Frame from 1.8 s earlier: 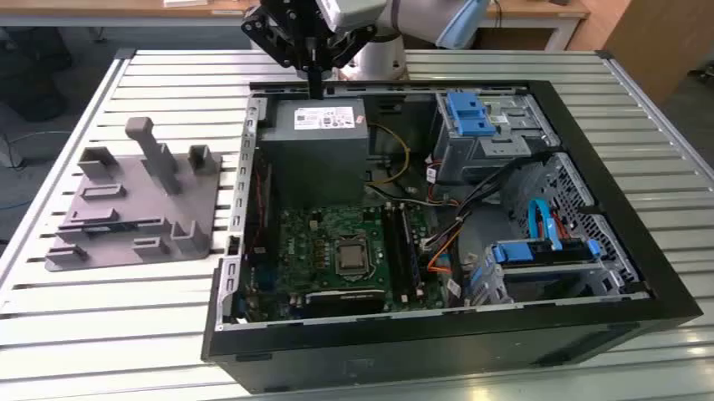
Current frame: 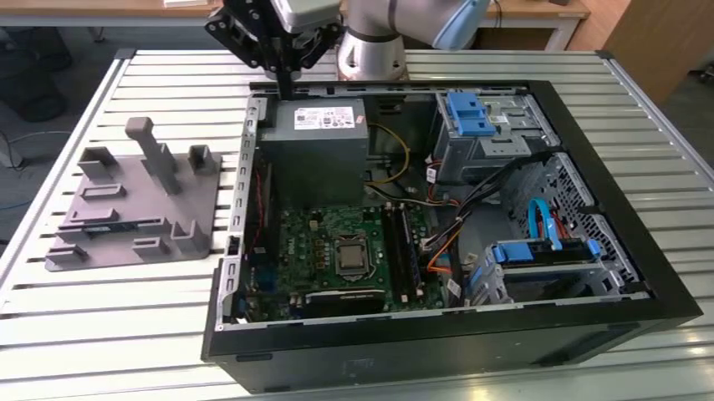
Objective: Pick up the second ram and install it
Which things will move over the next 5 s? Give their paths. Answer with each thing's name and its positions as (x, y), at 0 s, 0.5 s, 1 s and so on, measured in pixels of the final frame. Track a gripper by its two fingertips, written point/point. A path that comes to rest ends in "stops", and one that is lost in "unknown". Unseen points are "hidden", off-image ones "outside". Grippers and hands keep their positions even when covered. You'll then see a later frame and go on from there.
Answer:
gripper: (291, 100)/(291, 100) (279, 100)/(279, 100) (273, 101)/(273, 101) (264, 102)/(264, 102) (253, 102)/(252, 102) (244, 103)/(244, 103) (238, 104)/(238, 104) (229, 105)/(229, 105) (222, 106)/(221, 106) (215, 107)/(215, 107) (209, 108)/(209, 108)

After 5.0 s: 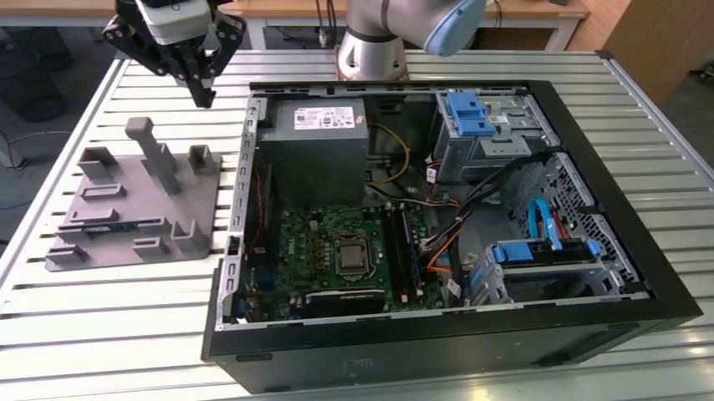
gripper: (209, 108)/(209, 108) (204, 109)/(204, 109) (198, 110)/(198, 110) (191, 111)/(190, 111) (185, 112)/(185, 112) (181, 113)/(181, 113) (177, 114)/(177, 114) (175, 115)/(175, 115) (173, 116)/(173, 116) (170, 117)/(170, 117) (167, 119)/(167, 119)

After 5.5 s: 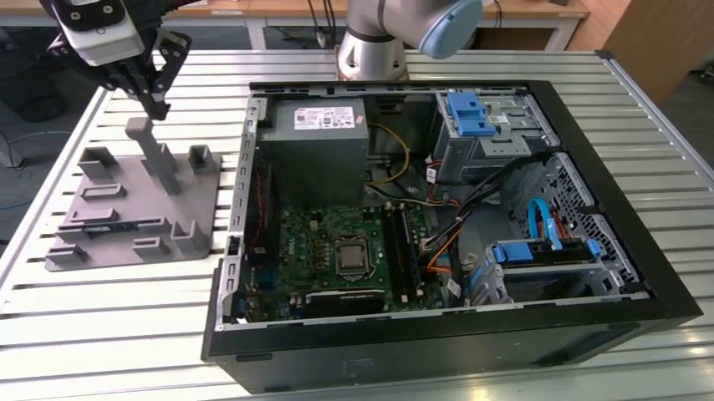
gripper: (164, 120)/(164, 120) (162, 121)/(162, 121) (160, 123)/(159, 123) (157, 124)/(157, 124) (153, 125)/(153, 125) (148, 126)/(148, 126) (144, 127)/(143, 127) (139, 128)/(139, 128) (134, 129)/(134, 129) (130, 130)/(129, 130) (125, 130)/(125, 130)

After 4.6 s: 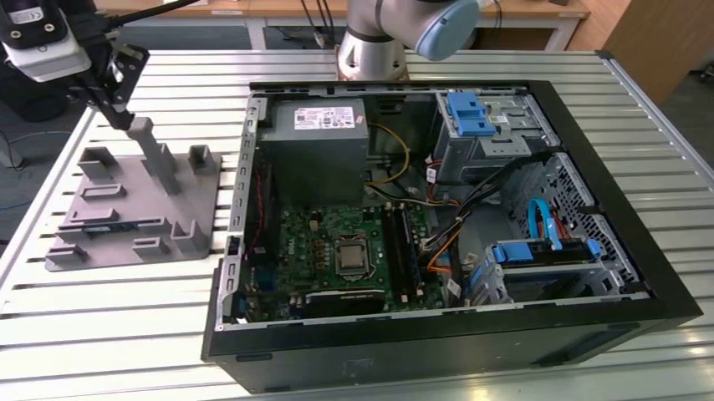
gripper: (129, 130)/(128, 130) (124, 131)/(124, 131) (120, 132)/(120, 132) (115, 133)/(115, 133) (112, 135)/(112, 135) (110, 140)/(110, 140) (106, 145)/(106, 145) (103, 148)/(102, 148) (100, 150)/(99, 150) (96, 152)/(96, 152) (94, 154)/(93, 154)

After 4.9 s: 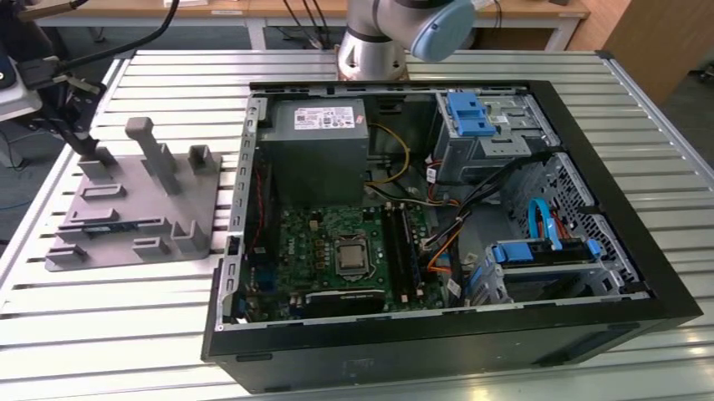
gripper: (94, 154)/(94, 154) (91, 156)/(91, 156) (87, 158)/(87, 158) (84, 159)/(84, 159) (81, 161)/(81, 161) (78, 162)/(78, 162) (76, 164)/(75, 164) (73, 165)/(73, 165) (71, 167)/(71, 167) stops

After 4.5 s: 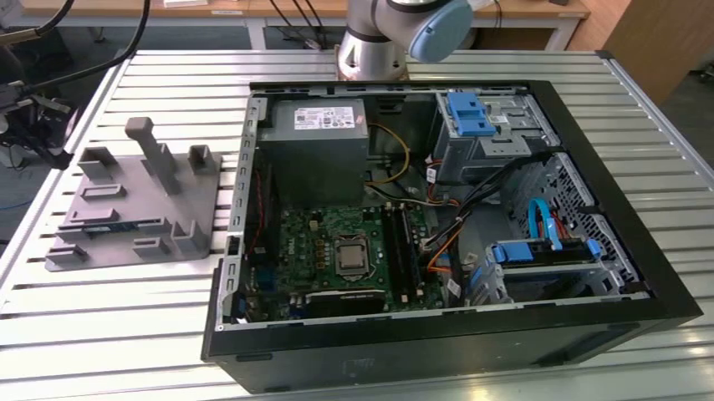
gripper: (70, 168)/(69, 168) (68, 170)/(68, 170) (66, 172)/(66, 172) (66, 174)/(66, 174) (66, 179)/(66, 179) (71, 184)/(71, 184) (84, 186)/(84, 186) (87, 186)/(87, 186) (85, 186)/(85, 186) stops

